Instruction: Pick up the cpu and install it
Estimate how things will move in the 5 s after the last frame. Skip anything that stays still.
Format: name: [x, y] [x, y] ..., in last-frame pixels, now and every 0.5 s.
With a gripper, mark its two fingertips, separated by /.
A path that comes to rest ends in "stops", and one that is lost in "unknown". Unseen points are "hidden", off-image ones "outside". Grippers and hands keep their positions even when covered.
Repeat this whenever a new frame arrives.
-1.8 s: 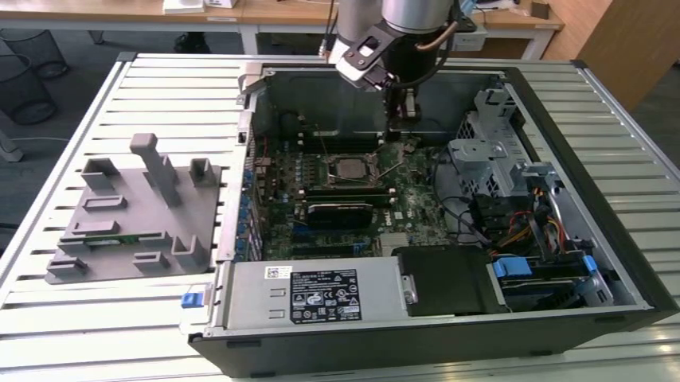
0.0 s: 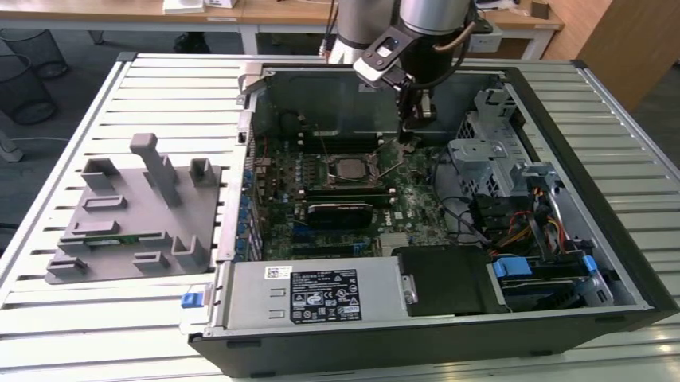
metal CPU socket load plate: [389, 155] [389, 155] [389, 155] [389, 155] [389, 155] [389, 155] [389, 155] [388, 155] [383, 153] [376, 152] [365, 153]
gripper: [401, 146]/[401, 145] [406, 147]/[406, 147] [409, 150]/[409, 149] [412, 152]/[412, 151] [413, 154]/[413, 154] [413, 156]/[413, 156] [411, 157]/[411, 157] [408, 158]/[408, 158] [398, 159]/[398, 158] [386, 160]/[386, 159] [374, 161]/[374, 161]

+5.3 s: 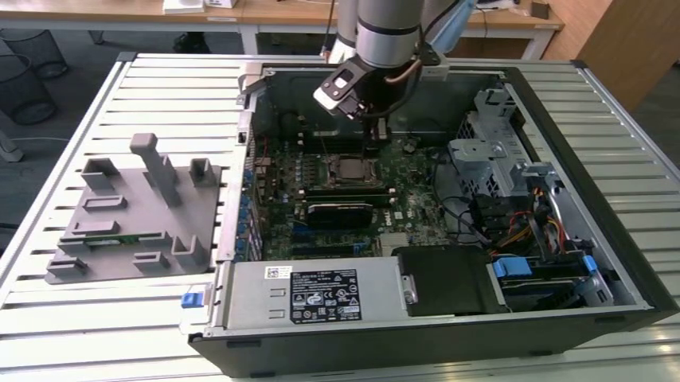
gripper: [367, 161]/[367, 161] [356, 163]/[356, 162] [348, 165]/[348, 165] [346, 167]/[346, 167] [341, 169]/[341, 169] [339, 172]/[339, 171] [339, 174]/[339, 173] [342, 174]/[341, 174] [344, 174]/[344, 173] [344, 171]/[344, 170] [345, 166]/[345, 166]

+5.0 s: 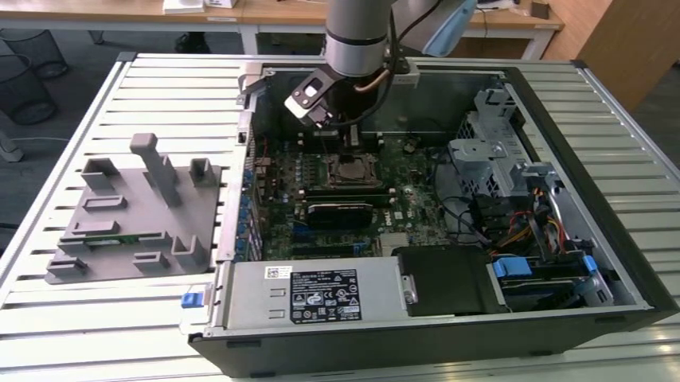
gripper: [345, 166]/[345, 166] [345, 165]/[345, 165] [349, 166]/[349, 165] [354, 165]/[354, 165] [358, 165]/[358, 165] [359, 164]/[359, 164] [360, 161]/[360, 161] [360, 158]/[360, 157] [361, 153]/[361, 153] [361, 148]/[361, 148] [362, 145]/[362, 145]

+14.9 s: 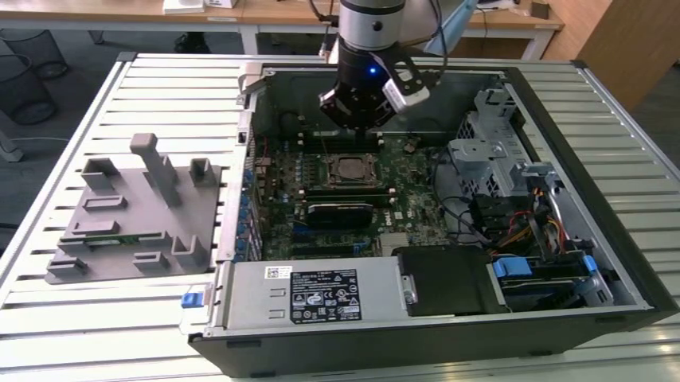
thin metal socket lever: [322, 142] [322, 142] [322, 142] [322, 142] [322, 142] [322, 142] [322, 142] [322, 142] [327, 143] [334, 145] [340, 146]
gripper: [356, 150]/[356, 150] [343, 150]/[343, 150] [335, 151]/[334, 151] [329, 151]/[328, 151] [321, 151]/[320, 151] [316, 151]/[315, 151] [314, 148]/[314, 148] [313, 144]/[313, 145] [313, 141]/[313, 141] [320, 140]/[320, 140] [328, 141]/[327, 141]

